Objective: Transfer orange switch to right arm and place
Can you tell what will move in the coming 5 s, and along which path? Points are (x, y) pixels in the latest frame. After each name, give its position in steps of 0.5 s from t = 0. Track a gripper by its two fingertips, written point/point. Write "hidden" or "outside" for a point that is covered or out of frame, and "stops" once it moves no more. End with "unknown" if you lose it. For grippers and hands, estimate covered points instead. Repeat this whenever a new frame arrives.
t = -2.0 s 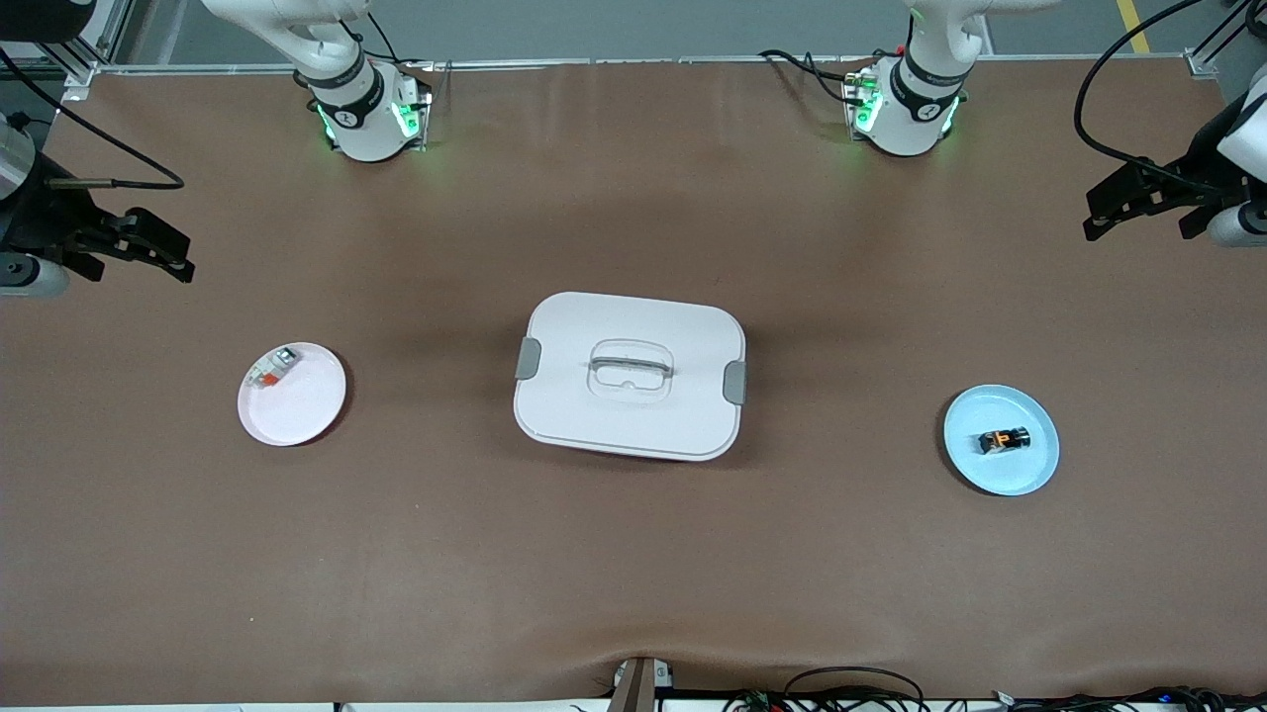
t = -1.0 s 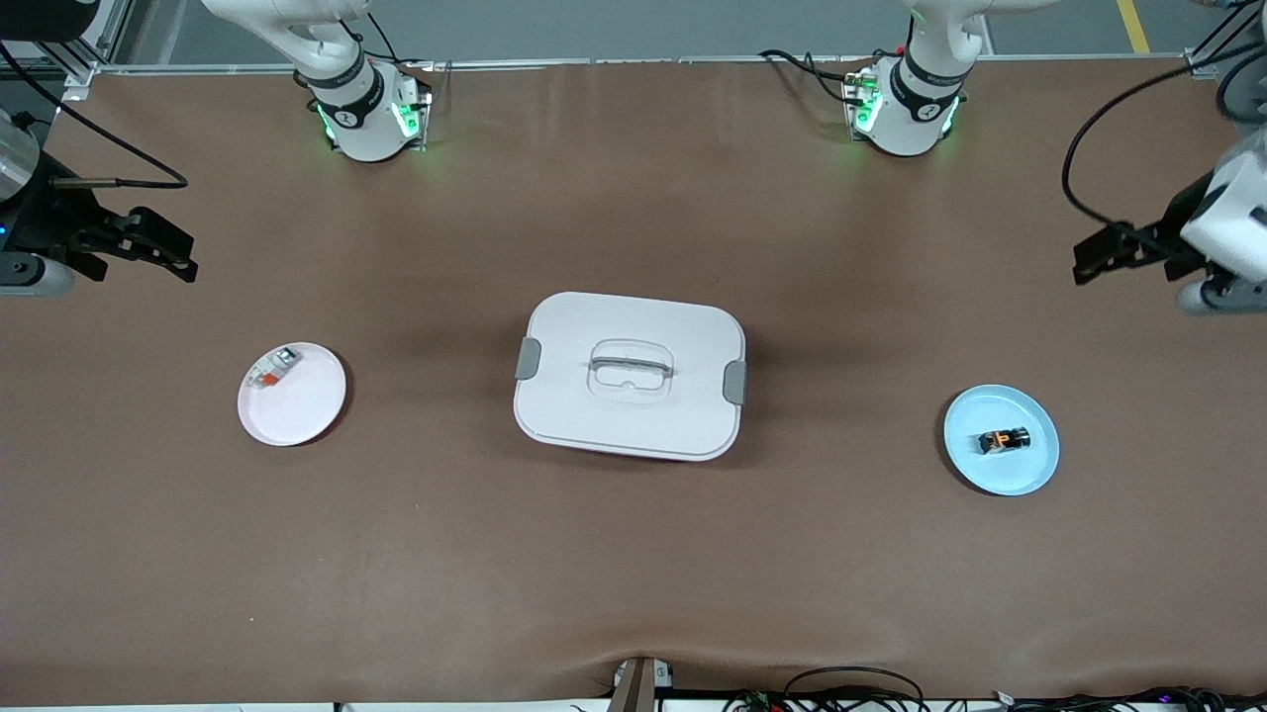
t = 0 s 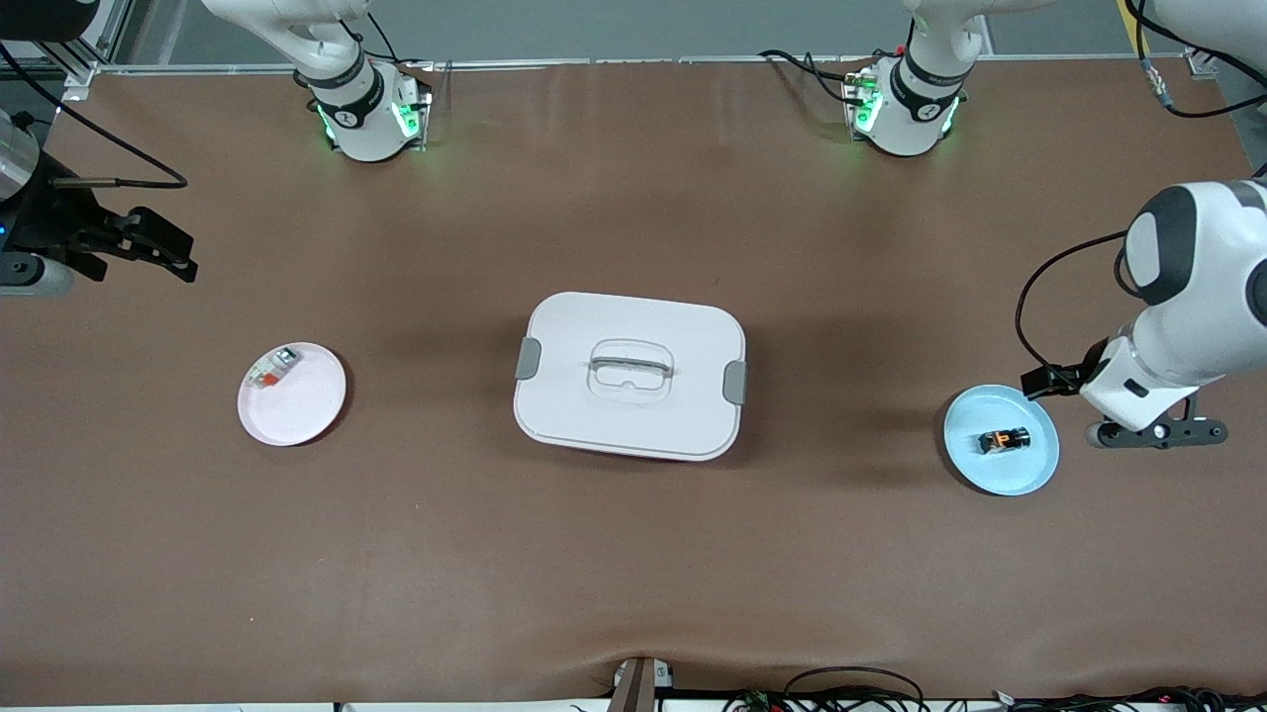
robot's left gripper: (1032, 395)/(1101, 392) (1017, 419)/(1082, 418) (998, 436)/(1059, 436) (992, 442)/(1051, 443) (993, 443)/(1051, 445) (983, 446)/(1040, 448) (977, 440)/(1033, 442) stops
robot's right gripper: (107, 273)/(190, 274) (107, 273)/(191, 274) (107, 273)/(191, 274) (113, 273)/(196, 273) (124, 277)/(206, 276) (129, 277)/(212, 275) (128, 277)/(211, 275) (127, 277)/(211, 275) (103, 277)/(186, 278) (79, 276)/(163, 279) (78, 275)/(161, 280)

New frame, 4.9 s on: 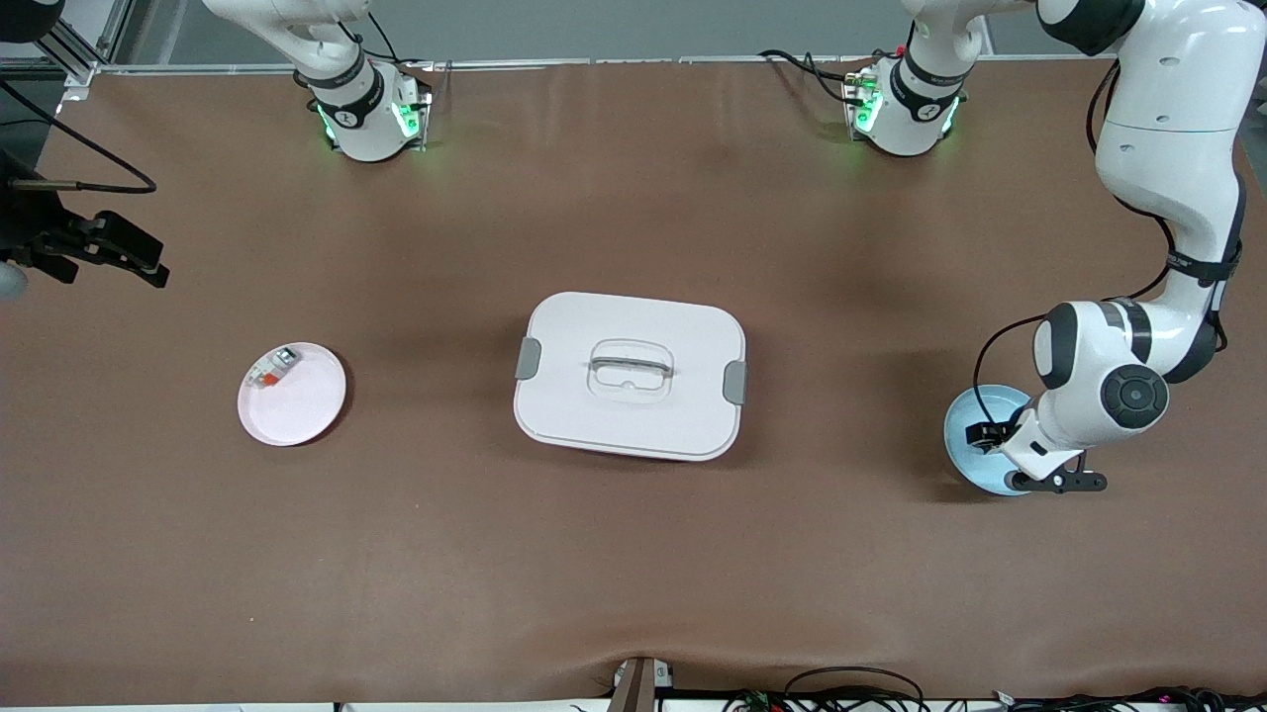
orange and black switch: (996, 435) (996, 435) (998, 437) (1006, 425) (999, 393) (938, 361) (843, 329) (734, 288) (678, 291) (648, 285) (625, 281)
robot's left gripper: (977, 441)/(1028, 440) (981, 443)/(1026, 442) (985, 445)/(1027, 445) (997, 435)/(1043, 435) (987, 405)/(1035, 403) (922, 373)/(969, 366) (826, 340)/(869, 324) (724, 302)/(765, 280) (668, 305)/(703, 274) (628, 299)/(656, 262) (615, 296)/(640, 256)
robot's right gripper: (78, 275)/(162, 279) (78, 276)/(162, 280) (81, 275)/(165, 278) (89, 271)/(172, 274) (124, 267)/(202, 266) (219, 263)/(285, 261) (332, 274)/(394, 272) (396, 284)/(451, 280) (460, 283)/(503, 279) (515, 268)/(549, 266) (561, 253)/(598, 249)

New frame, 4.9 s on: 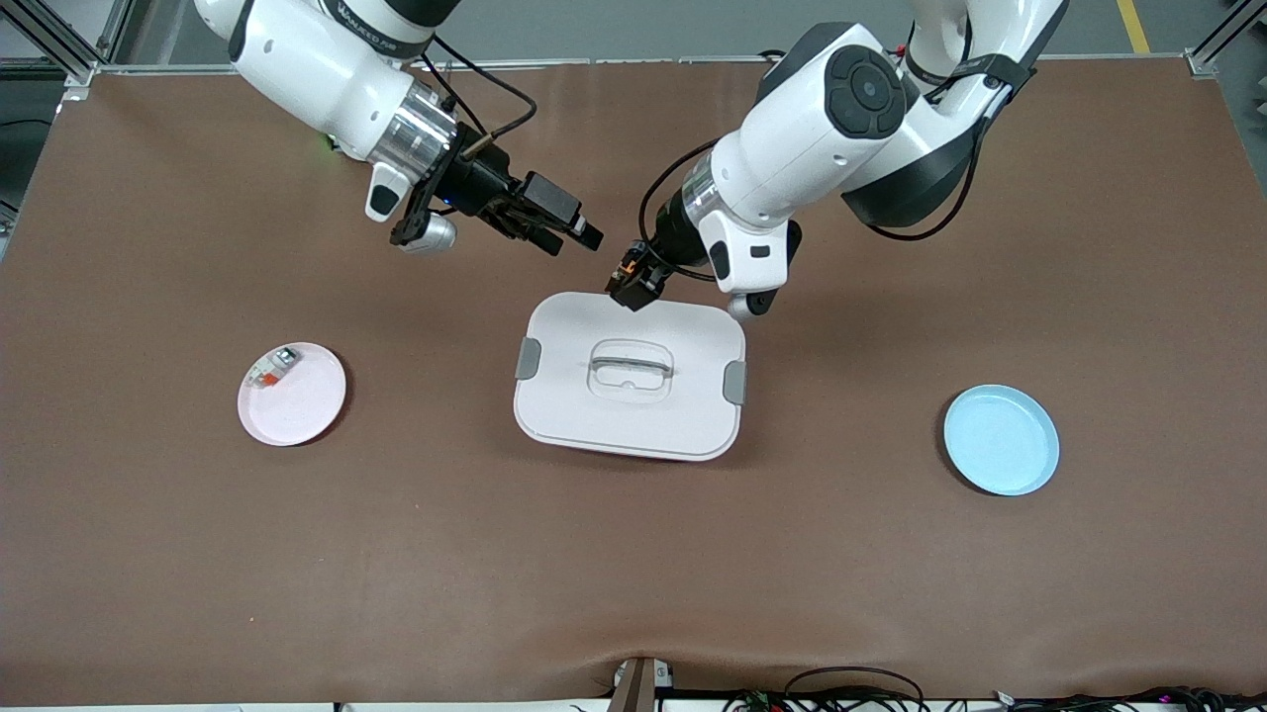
orange and black switch: (628, 281) (619, 281) (617, 281) (615, 281) (615, 282) (614, 283) (606, 291) (572, 292) (469, 294) (357, 309) (317, 331)
robot's left gripper: (618, 297)/(643, 257) (608, 300)/(631, 260) (607, 304)/(629, 263) (606, 303)/(628, 263) (605, 304)/(628, 264) (605, 305)/(628, 263) (613, 315)/(642, 260) (699, 358)/(729, 304) (828, 391)/(871, 345) (934, 387)/(994, 353) (1021, 362)/(1092, 335)
robot's right gripper: (561, 249)/(598, 245) (575, 266)/(613, 264) (597, 269)/(637, 267) (607, 278)/(640, 276) (615, 283)/(637, 280) (614, 283)/(636, 280) (614, 285)/(633, 283) (581, 283)/(605, 281) (459, 288)/(487, 279) (337, 305)/(364, 288) (247, 330)/(272, 309)

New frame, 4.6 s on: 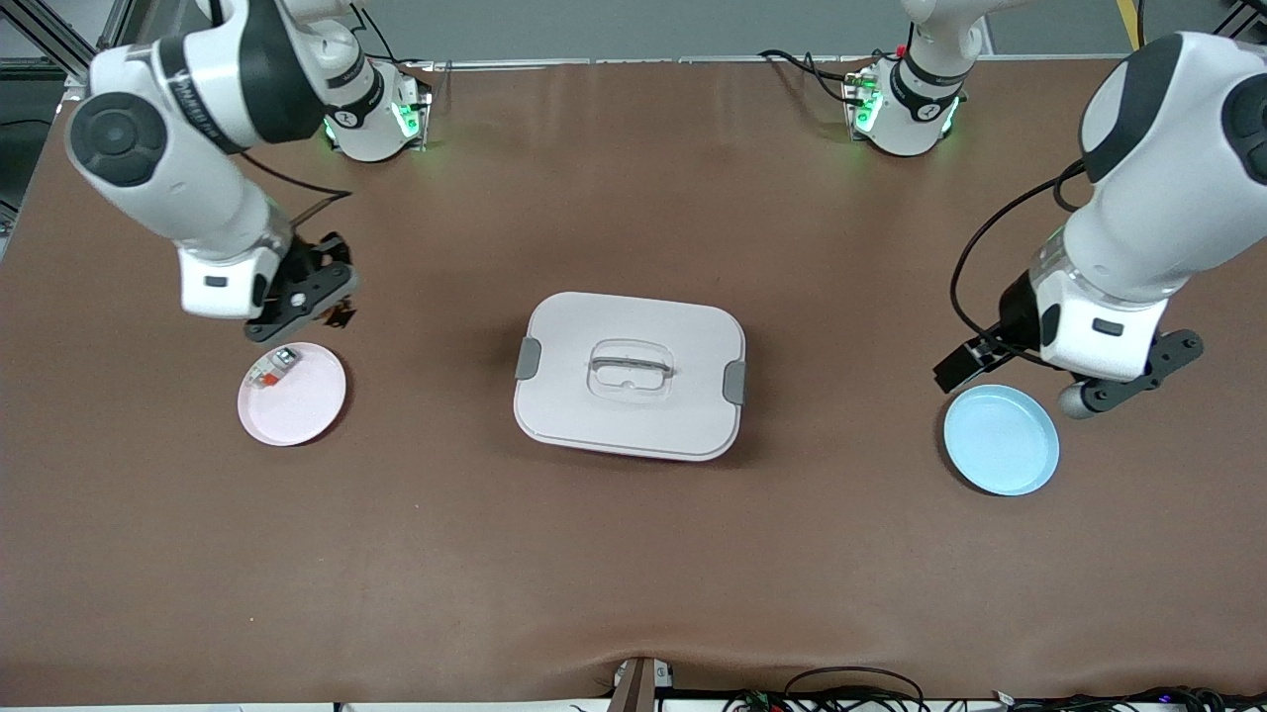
orange and black switch: (339, 312) (312, 335) (286, 357) (260, 380) (285, 382) (289, 388) (295, 392) stops
robot's left gripper: (945, 384)/(1006, 349) (1040, 354)/(1115, 330) (1119, 258)/(1208, 249) (1108, 224)/(1195, 220) (1094, 222)/(1180, 219) stops
robot's right gripper: (313, 312)/(340, 293) (241, 336)/(266, 316) (191, 376)/(213, 355) (238, 394)/(256, 374) (269, 393)/(283, 373) (272, 399)/(286, 379) (280, 402)/(293, 382) (283, 403)/(296, 383) (278, 409)/(295, 383) (267, 417)/(296, 375) (241, 405)/(286, 369)

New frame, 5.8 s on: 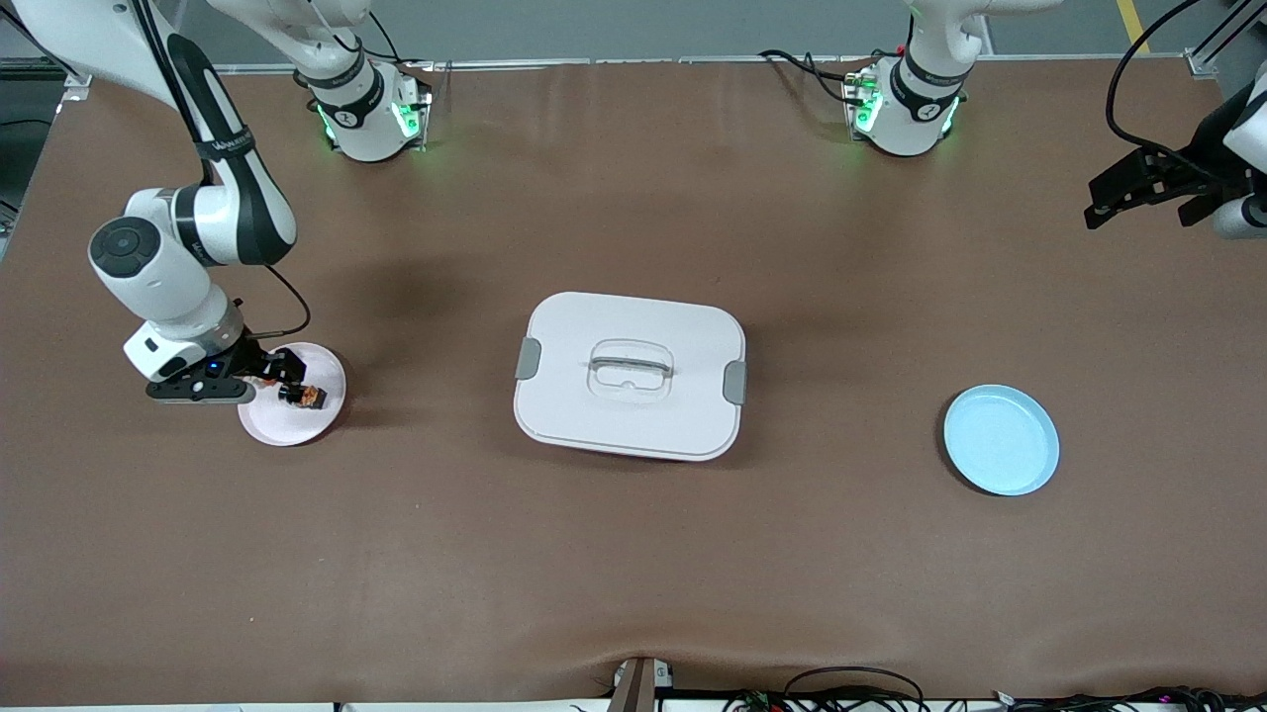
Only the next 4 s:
robot's right gripper: (233, 389)/(291, 388) (189, 378)/(255, 381) (120, 352)/(196, 358) (81, 317)/(163, 324) (53, 290)/(138, 296) (38, 280)/(123, 283) (43, 274)/(126, 278) (33, 273)/(118, 276) (26, 269)/(112, 273)

